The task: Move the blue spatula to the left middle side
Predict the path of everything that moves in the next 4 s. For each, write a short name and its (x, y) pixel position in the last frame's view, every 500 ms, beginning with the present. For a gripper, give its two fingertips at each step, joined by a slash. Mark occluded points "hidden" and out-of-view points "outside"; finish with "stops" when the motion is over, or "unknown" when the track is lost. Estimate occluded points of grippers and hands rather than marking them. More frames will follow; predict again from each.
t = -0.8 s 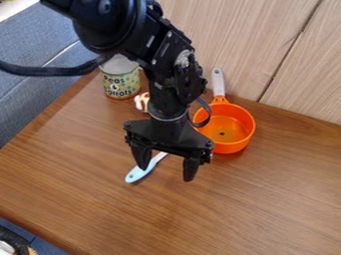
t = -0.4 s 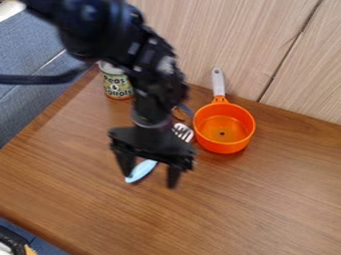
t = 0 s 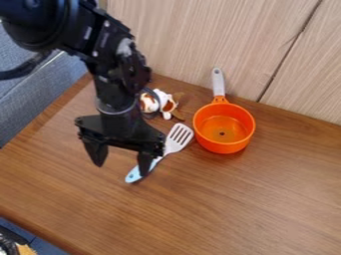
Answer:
blue-handled spatula: (160, 152) (160, 152) (153, 148) (147, 150) (112, 136) (74, 126) (52, 120) (56, 121) (59, 121)
black robot gripper: (99, 166)/(144, 176) (109, 168)/(146, 178) (122, 170)/(144, 177) (125, 175)/(141, 180) (94, 166)/(114, 166) (57, 154)/(76, 154) (34, 146)/(55, 147) (35, 147)/(62, 147) (36, 147)/(69, 146)

